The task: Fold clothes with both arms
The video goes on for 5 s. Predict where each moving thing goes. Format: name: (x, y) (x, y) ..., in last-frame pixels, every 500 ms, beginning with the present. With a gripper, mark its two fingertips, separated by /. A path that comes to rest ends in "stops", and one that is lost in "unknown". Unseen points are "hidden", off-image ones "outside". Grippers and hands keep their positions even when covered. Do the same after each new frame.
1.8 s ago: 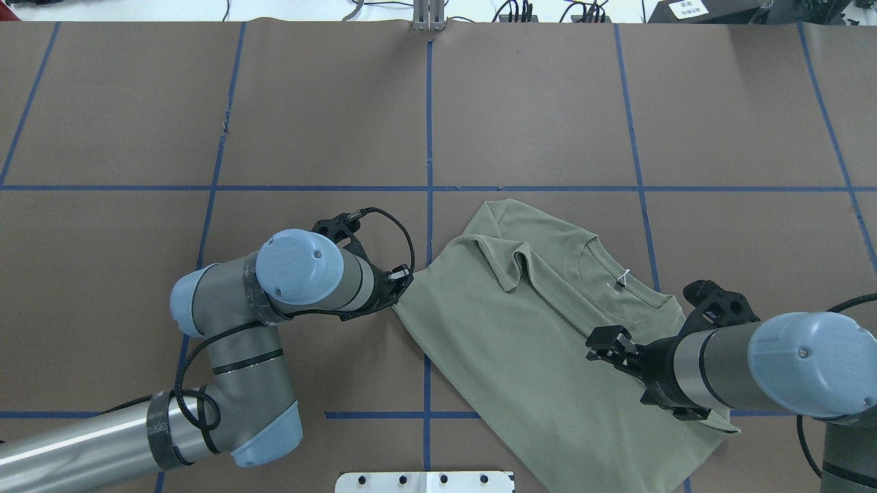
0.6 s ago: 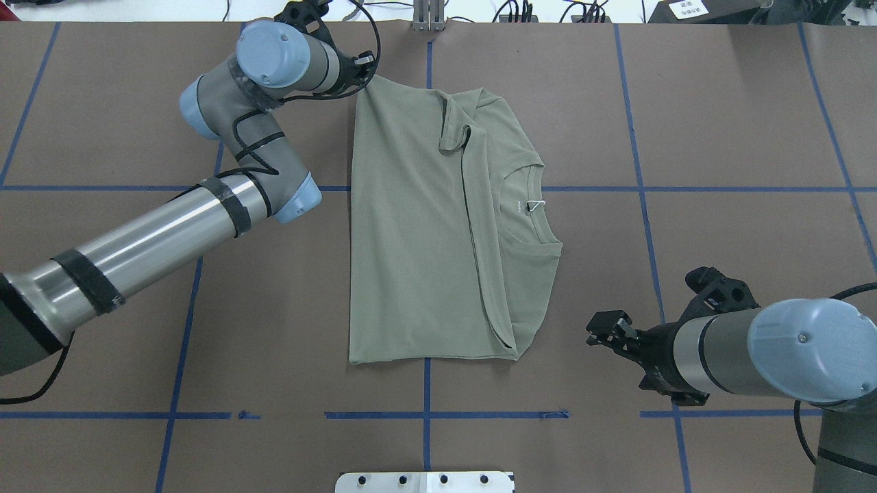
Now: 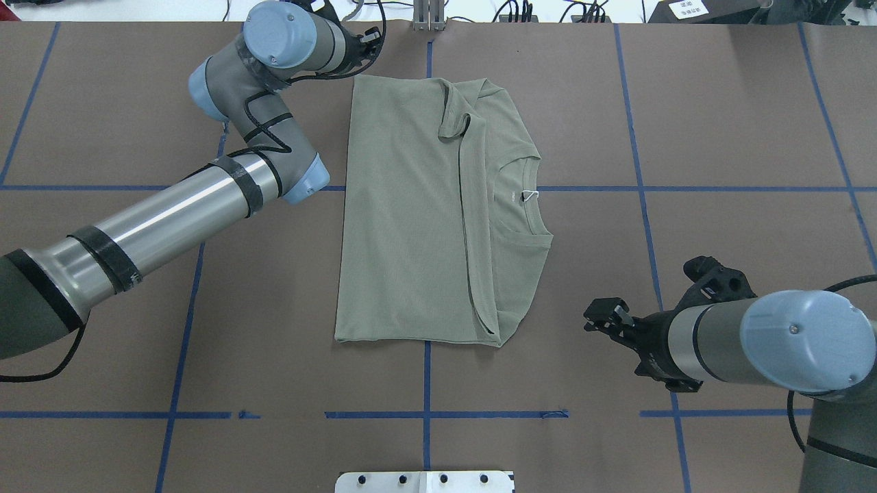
olive green shirt: (438, 212) (438, 212) (438, 212) (438, 212) (438, 212) (438, 212) (439, 212) (441, 213) (450, 223) (455, 229) (455, 229)
robot's left gripper: (362, 60)/(369, 56) (336, 89)/(374, 67) (304, 127)/(342, 105) (293, 136)/(331, 114) (285, 143)/(322, 120) (284, 145)/(321, 121) (286, 145)/(323, 120) (292, 143)/(328, 115) (293, 143)/(328, 115) (293, 143)/(329, 115) (281, 155)/(317, 127)
robot's right gripper: (588, 327)/(635, 367) (527, 283)/(570, 320) (486, 261)/(534, 284) (462, 298)/(510, 299) (476, 318)/(495, 310) (481, 323)/(496, 316) (496, 312)/(497, 311) (553, 331)/(554, 331) (556, 343)/(560, 342) (536, 284)/(574, 273) (481, 188)/(531, 176)

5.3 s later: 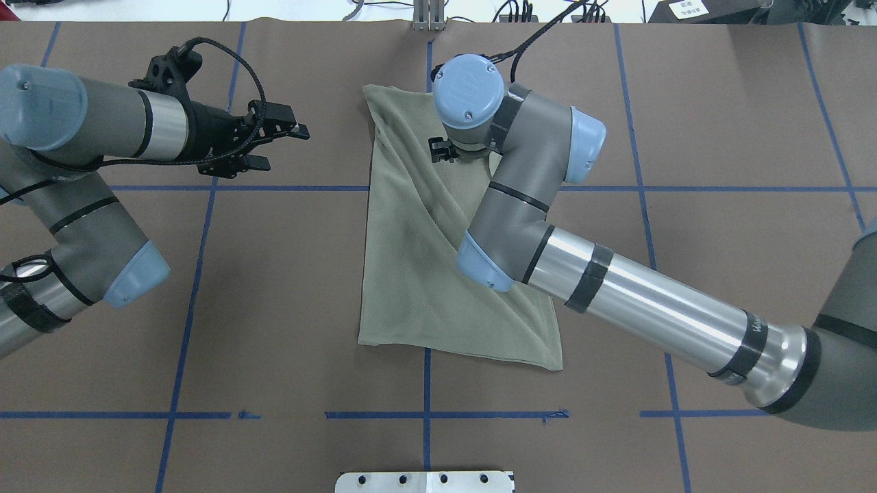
robot's right gripper: (454, 159)/(502, 148) (451, 138)/(473, 129) (447, 144)/(462, 136) (449, 149)/(466, 140) (461, 147)/(462, 146) (477, 112)/(478, 111) (518, 82)/(519, 81) (534, 84)/(535, 83) (538, 83)/(539, 82) (527, 75)/(543, 66) (518, 79)/(562, 60)

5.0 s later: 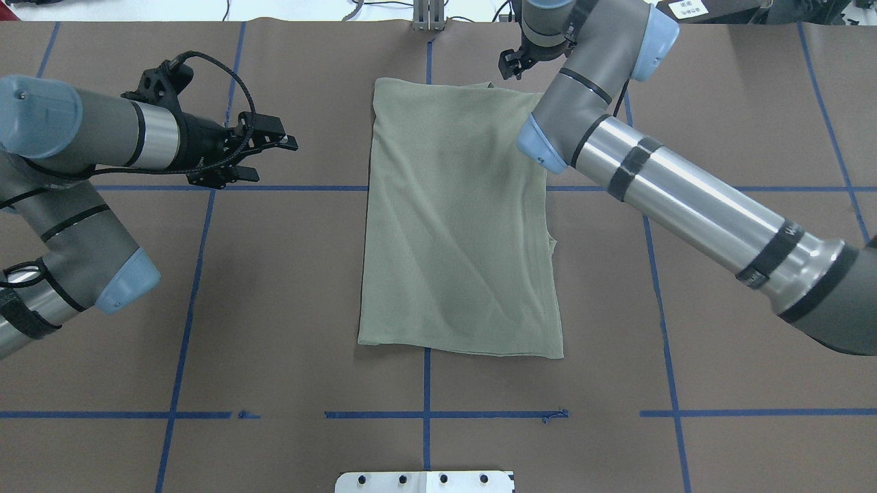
robot's left gripper: (260, 174)/(295, 146) (260, 177)/(296, 149) (261, 177)/(297, 149) (261, 177)/(297, 149) (261, 176)/(296, 149) (260, 177)/(295, 149) (260, 177)/(295, 149) (260, 177)/(295, 149) (260, 178)/(295, 149) (281, 211)/(313, 177) (322, 317)/(358, 284)
robot's right gripper: (518, 77)/(561, 58) (522, 152)/(572, 155) (513, 241)/(561, 266) (505, 293)/(548, 325) (506, 299)/(548, 331) (506, 305)/(545, 335) (509, 312)/(541, 336) (518, 324)/(525, 330) (518, 319)/(521, 321) (519, 325)/(522, 327) (521, 328)/(524, 330)

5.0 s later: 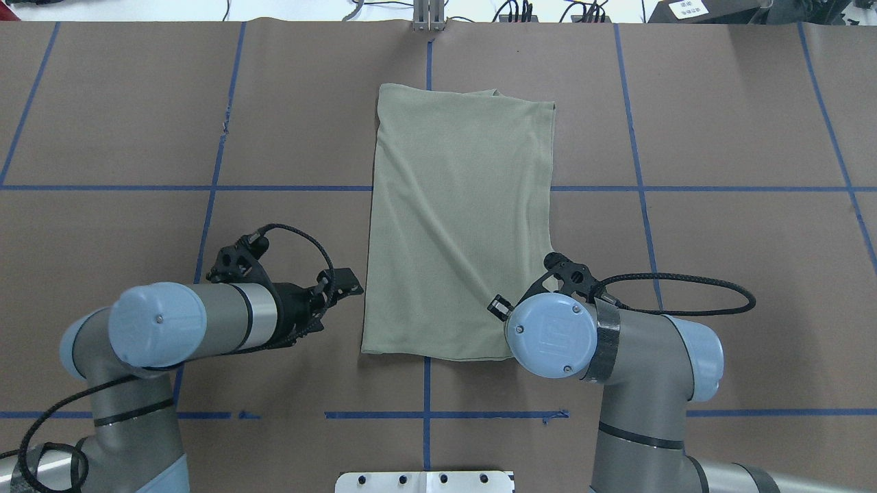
olive green shirt: (462, 225) (462, 225) (462, 225) (462, 225) (462, 225) (462, 232) (464, 257) (465, 266) (465, 249) (465, 233) (463, 225)
robot's left gripper: (321, 314)/(357, 282) (350, 367)/(386, 339) (351, 357)/(383, 333) (359, 349)/(385, 329) (363, 345)/(383, 330) (375, 336)/(376, 335) (377, 368)/(378, 367) (383, 399)/(384, 398) (373, 301)/(375, 299) (363, 211)/(364, 210) (365, 186)/(366, 185)
robot's right gripper: (521, 328)/(524, 330) (520, 328)/(523, 330) (521, 328)/(524, 330) (522, 328)/(525, 330) (522, 328)/(525, 330) (521, 328)/(524, 330) (529, 348)/(532, 350) (544, 372)/(547, 375) (534, 296)/(537, 298) (529, 216)/(532, 219) (516, 192)/(519, 193)

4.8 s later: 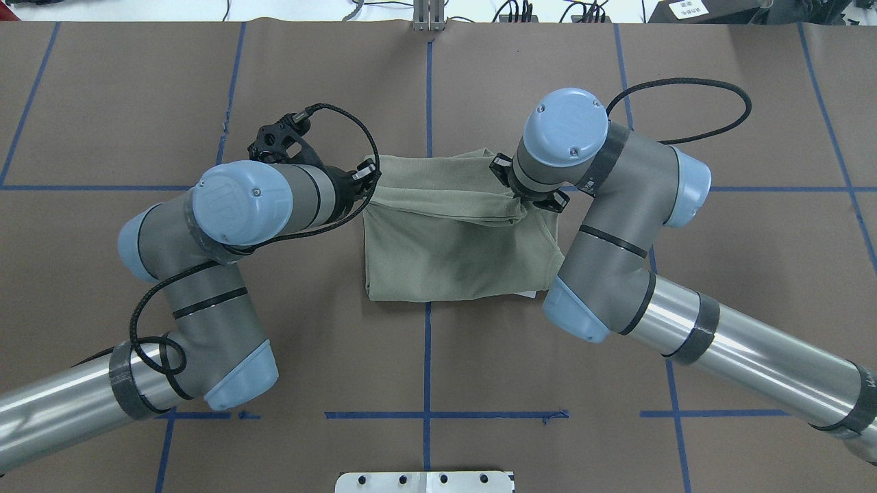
robot's left gripper: (364, 191)/(365, 190) (361, 160)/(363, 159) (336, 131)/(364, 115) (312, 137)/(355, 118) (298, 142)/(341, 123) (295, 143)/(337, 124) (294, 143)/(337, 122) (292, 145)/(334, 123) (287, 148)/(329, 126) (279, 156)/(323, 139) (196, 151)/(242, 152)
robot's right gripper: (519, 196)/(522, 198) (515, 167)/(520, 169) (536, 110)/(573, 115) (533, 111)/(581, 119) (505, 183)/(543, 191) (495, 207)/(495, 207) (496, 194)/(496, 194) (525, 166)/(525, 166) (571, 122)/(571, 122) (610, 98)/(610, 98) (734, 114)/(734, 114)

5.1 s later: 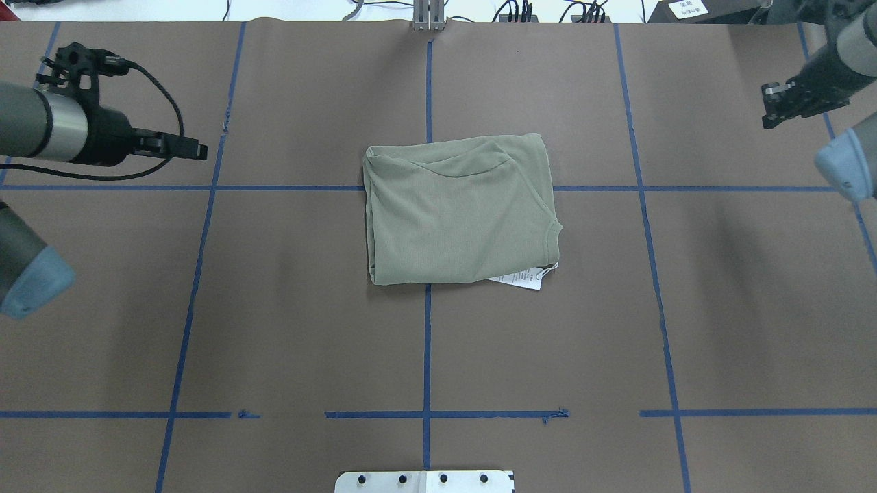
robot's left gripper: (160, 148)/(206, 153) outside/(45, 155) outside outside outside outside outside outside stops
robot's right gripper: (766, 125)/(766, 125) (859, 181)/outside outside outside outside outside outside outside stops

